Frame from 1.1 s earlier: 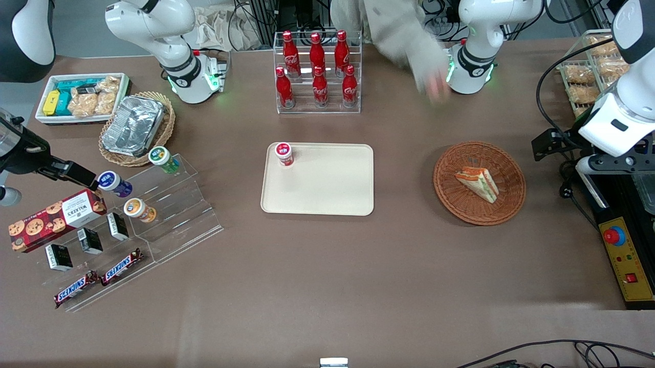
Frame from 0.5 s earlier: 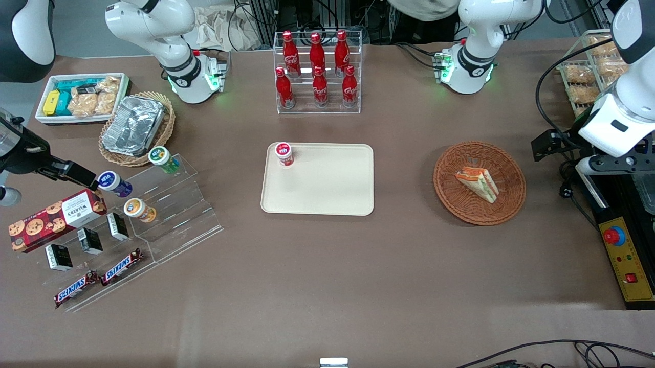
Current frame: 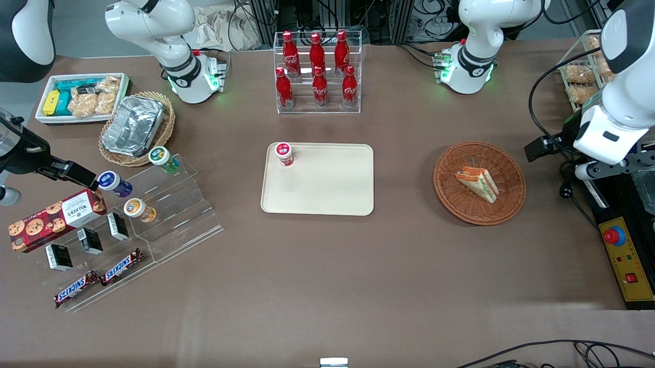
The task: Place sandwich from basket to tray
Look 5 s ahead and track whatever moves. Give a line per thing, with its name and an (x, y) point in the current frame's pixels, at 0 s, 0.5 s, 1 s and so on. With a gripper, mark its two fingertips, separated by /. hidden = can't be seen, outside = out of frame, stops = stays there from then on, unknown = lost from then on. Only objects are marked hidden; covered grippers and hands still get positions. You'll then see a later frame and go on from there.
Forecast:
wrapped triangular sandwich: (479, 183) (479, 183) (479, 183) (479, 183) (479, 183) (479, 183) (479, 184) (479, 185) (479, 179) (480, 174) (441, 173)
gripper: (529, 159)/(567, 151) (520, 162)/(553, 147) (505, 167)/(532, 151) (491, 175)/(512, 158) (475, 185)/(492, 167) (470, 188)/(487, 170) (468, 191)/(484, 174) (475, 187)/(479, 182) (490, 174)/(493, 171) (472, 161)/(476, 159) (429, 154)/(433, 153)

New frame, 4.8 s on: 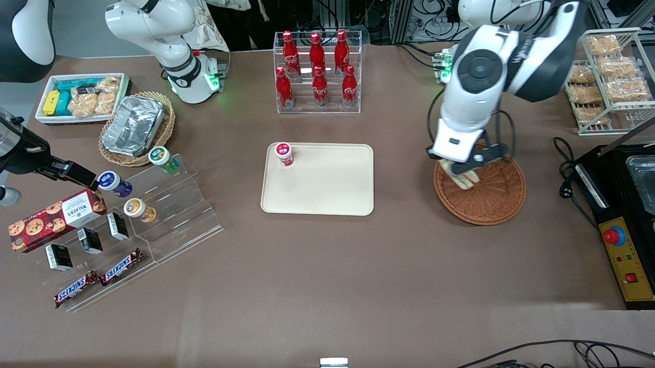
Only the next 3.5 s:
wrapped triangular sandwich: (461, 174) (415, 172) (374, 175) (355, 182) (356, 185) stops
gripper: (449, 158)/(453, 157) (405, 152)/(409, 151) (362, 155)/(366, 155) (346, 166)/(349, 166) (348, 170)/(351, 170) (350, 173)/(358, 174) (360, 166)/(389, 168) (419, 154)/(453, 156)

